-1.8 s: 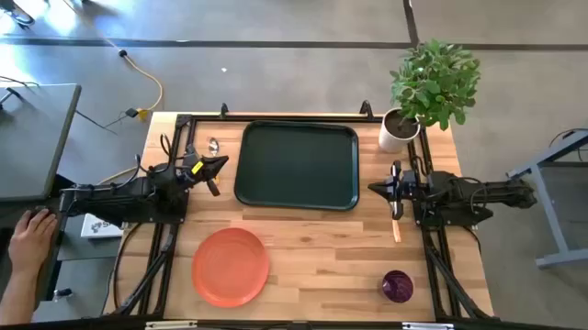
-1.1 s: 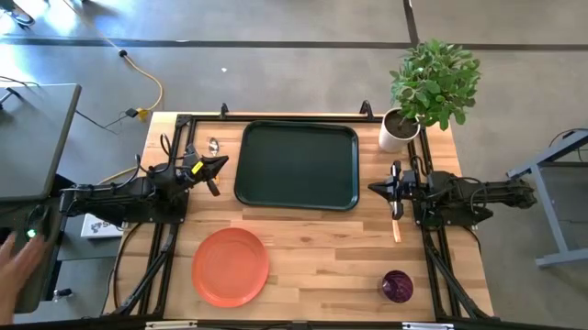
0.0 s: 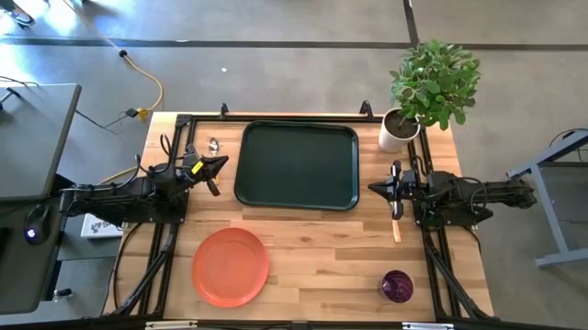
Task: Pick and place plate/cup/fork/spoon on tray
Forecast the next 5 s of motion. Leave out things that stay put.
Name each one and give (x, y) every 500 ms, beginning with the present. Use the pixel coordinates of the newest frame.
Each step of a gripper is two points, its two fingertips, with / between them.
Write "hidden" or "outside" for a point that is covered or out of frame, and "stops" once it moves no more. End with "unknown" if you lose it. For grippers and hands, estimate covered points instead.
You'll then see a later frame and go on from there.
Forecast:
robot's left gripper: (228, 157)/(228, 157) (228, 157)/(228, 157) (228, 157)/(228, 157) (223, 149)/(223, 149) (225, 154)/(225, 155) (226, 169)/(226, 169) (237, 182)/(237, 182) (245, 188)/(245, 192) (239, 169)/(242, 174) stops
robot's right gripper: (368, 187)/(368, 187) (368, 187)/(368, 187) (368, 187)/(368, 187) (372, 178)/(372, 178) (369, 165)/(369, 165) (341, 170)/(341, 170) (301, 185)/(304, 179) (267, 209)/(271, 199) (248, 232)/(251, 222) (248, 237)/(251, 227) (257, 234)/(258, 231)

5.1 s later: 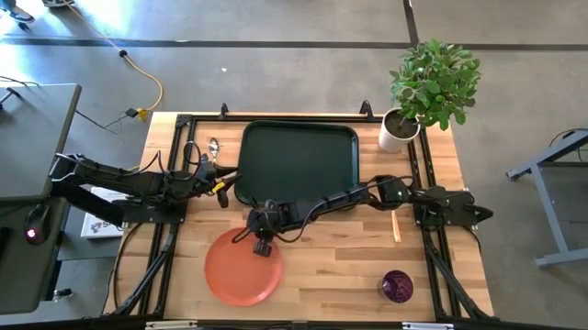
orange plate: (243, 266) (270, 247) (277, 211) (292, 160) (301, 160) stops
robot's left gripper: (238, 169)/(241, 175) (239, 172)/(242, 178) (240, 178)/(242, 184) (240, 178)/(242, 185) (238, 172)/(241, 178) (240, 175)/(243, 181) (248, 191)/(250, 197) (255, 191)/(256, 198) (256, 188)/(258, 196) (254, 183)/(257, 190) (254, 183)/(257, 191)
robot's right gripper: (257, 235)/(257, 234) (274, 212)/(274, 212) (286, 174)/(286, 174) (313, 139)/(313, 139) (329, 150)/(329, 150) (329, 155)/(332, 153) (325, 155)/(333, 149) (338, 186)/(344, 181) (335, 226)/(336, 224) (325, 198)/(325, 198) (366, 192)/(367, 192)

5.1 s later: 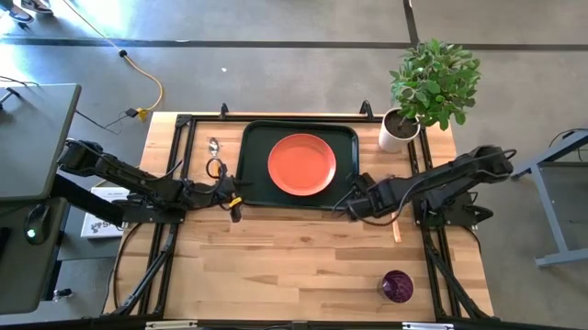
fork with orange handle: (394, 216) (394, 216) (395, 216) (398, 216) (410, 217) (410, 217) (410, 217) (410, 217) (410, 217) (410, 217) (399, 215)
robot's right gripper: (366, 195)/(366, 194) (373, 206)/(381, 201) (386, 201)/(392, 198) (395, 207)/(402, 203) (394, 210)/(399, 207) (393, 199)/(399, 197) (393, 186)/(397, 184) (406, 203)/(409, 202) (409, 202)/(410, 202) (404, 202)/(405, 201) (387, 199)/(388, 199)

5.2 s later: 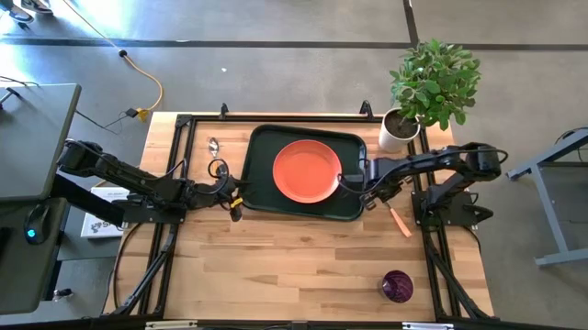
orange plate: (307, 171) (307, 171) (302, 170) (295, 168) (295, 168) (292, 168) (287, 168) (285, 167) (286, 165) stops
dark green tray: (304, 172) (304, 172) (298, 170) (288, 168) (288, 168) (288, 168) (288, 168) (288, 168) (290, 166) stops
robot's left gripper: (252, 184)/(255, 191) (251, 183)/(254, 191) (251, 181)/(254, 188) (251, 185)/(254, 193) (249, 215)/(248, 222) (248, 200)/(249, 207) (255, 203)/(256, 210) (254, 204)/(255, 211) (253, 206)/(254, 212) (252, 200)/(253, 207) (244, 190)/(247, 197)
robot's right gripper: (390, 194)/(392, 193) (366, 193)/(372, 189) (356, 181)/(361, 178) (355, 173)/(359, 169) (336, 215)/(340, 211) (336, 177)/(340, 175) (320, 176)/(324, 173) (319, 222)/(321, 217) (322, 218)/(324, 213) (336, 209)/(339, 205) (377, 207)/(381, 203)

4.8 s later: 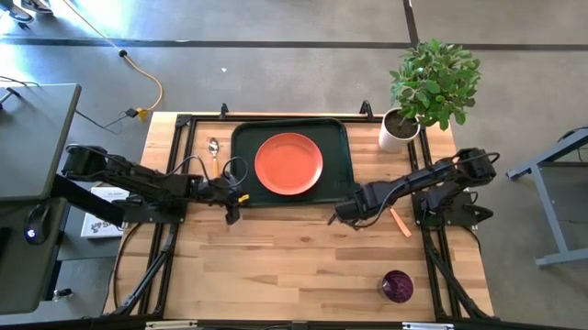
fork with orange handle: (395, 214) (395, 214) (392, 212) (379, 203) (345, 177) (329, 158) stops
robot's left gripper: (247, 196)/(248, 202) (243, 187)/(246, 194) (244, 183)/(247, 190) (245, 184)/(248, 190) (246, 183)/(249, 190) (246, 183)/(248, 190) (243, 180)/(247, 185) (242, 178)/(246, 184) (230, 163)/(235, 168) (218, 148)/(225, 152) (206, 143)/(214, 144)
robot's right gripper: (365, 207)/(369, 202) (389, 207)/(394, 202) (388, 209)/(393, 204) (382, 200)/(383, 200) (340, 168)/(341, 168) (326, 152)/(326, 152) (327, 155)/(328, 155) (324, 155)/(331, 153) (317, 160)/(324, 157) (290, 175)/(296, 170) (287, 177)/(292, 172)

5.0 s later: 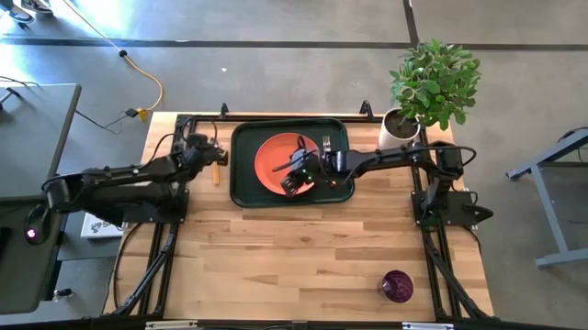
spoon with orange handle: (215, 161) (215, 161) (214, 161) (212, 162) (221, 158) (236, 164) (244, 171) (257, 176) (278, 177) (299, 175) (320, 169)
robot's left gripper: (206, 143)/(214, 144) (210, 154)/(214, 154) (213, 157)/(216, 158) (214, 157)/(214, 157) (225, 152)/(225, 152) (246, 160)/(246, 161) (256, 165)/(257, 166) (267, 170)/(268, 171) (279, 175)/(280, 176) (282, 181)/(283, 182) (273, 177)/(274, 177)
robot's right gripper: (287, 177)/(292, 172) (288, 180)/(293, 175) (288, 181)/(294, 176) (288, 177)/(294, 172) (284, 168)/(289, 163) (272, 157)/(277, 152) (267, 166)/(274, 156) (270, 170)/(277, 161) (283, 171)/(284, 171) (282, 174)/(282, 174) (330, 154)/(330, 154)

